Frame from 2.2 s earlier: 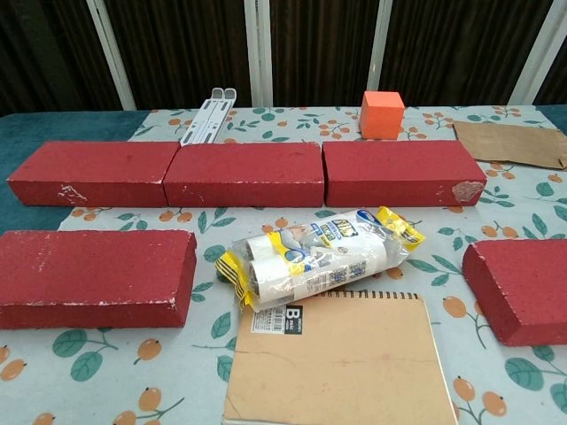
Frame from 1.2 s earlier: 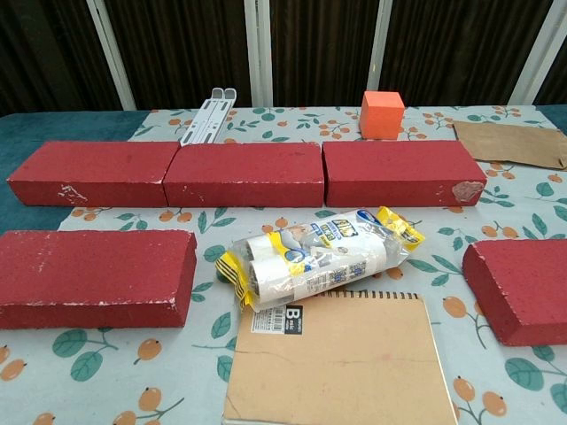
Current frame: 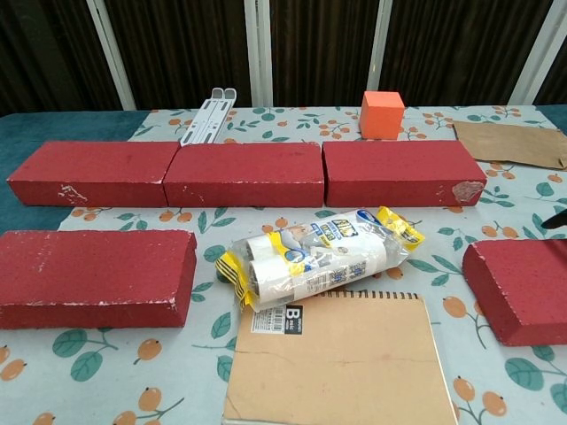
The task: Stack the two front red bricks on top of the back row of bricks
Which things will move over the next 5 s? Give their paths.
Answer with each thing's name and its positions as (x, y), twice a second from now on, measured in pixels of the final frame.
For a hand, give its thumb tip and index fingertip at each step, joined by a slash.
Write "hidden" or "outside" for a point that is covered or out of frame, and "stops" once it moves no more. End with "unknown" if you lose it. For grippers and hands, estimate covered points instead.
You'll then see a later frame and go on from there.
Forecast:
red brick: (563, 291) (563, 291) (561, 286) (551, 216) (520, 116) (462, 72) (403, 96) (356, 125) (338, 128) (333, 137) (331, 141)
right robot hand: (565, 317)/(541, 226) (565, 324)/(531, 232) (565, 321)/(523, 232) (565, 249)/(517, 165) (544, 144)/(487, 70) (473, 92)/(420, 38) (397, 111)/(363, 70) (352, 137)/(323, 99) (336, 141)/(308, 101) (331, 149)/(305, 109) (328, 154)/(303, 114)

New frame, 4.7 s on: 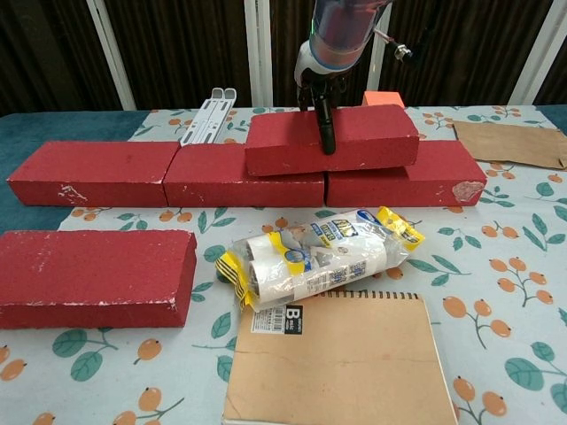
red brick: (331, 140) (330, 143) (328, 146) (326, 145) (324, 147) stops
right robot hand: (329, 152)/(303, 112) (328, 155)/(303, 114) (325, 158)/(301, 118) (324, 158)/(300, 116) (321, 160)/(298, 117) (320, 157)/(298, 113) (320, 157)/(297, 113) (316, 148)/(292, 103) outside outside outside

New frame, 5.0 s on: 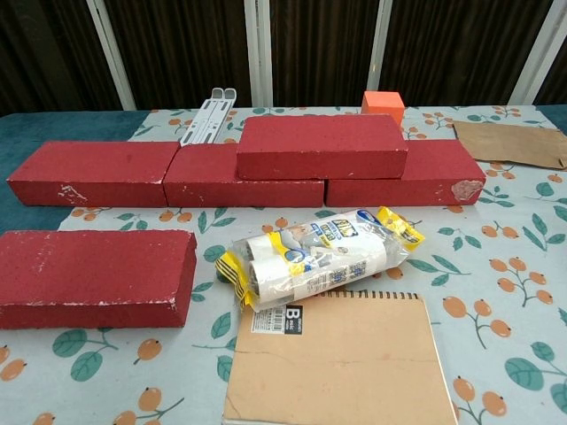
red brick with chipped edges: (85, 279) (85, 279) (85, 279) (87, 278) (88, 276) (88, 274) (93, 213) (108, 140) (116, 123) (138, 130) (147, 137)
left robot hand: outside outside (0, 274)/(56, 186) (41, 306)/(108, 211) (63, 313)/(130, 223) (66, 308)/(129, 218) (71, 245)/(132, 166) (90, 161)/(140, 95) (104, 140)/(150, 85) (125, 146)/(166, 95) (134, 152)/(176, 104)

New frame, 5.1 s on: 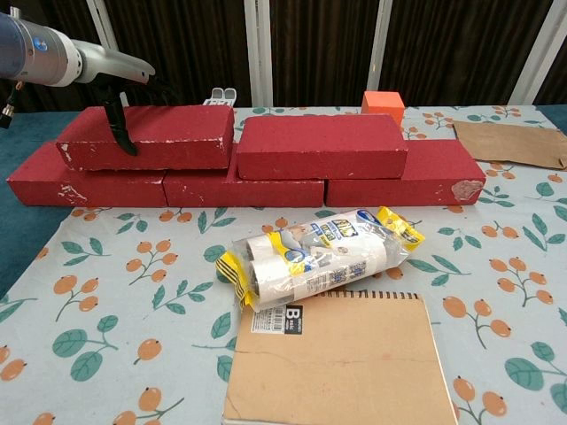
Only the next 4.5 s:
red brick with chipped edges: (148, 138) (152, 141) (159, 142) (159, 145) stops
left robot hand: (136, 153)/(177, 105) (140, 156)/(183, 108) (147, 157)/(190, 109) (148, 160)/(190, 113) (149, 162)/(192, 115) (148, 163)/(192, 116) (150, 162)/(195, 115) (149, 159)/(196, 109) (138, 104)/(183, 24) outside

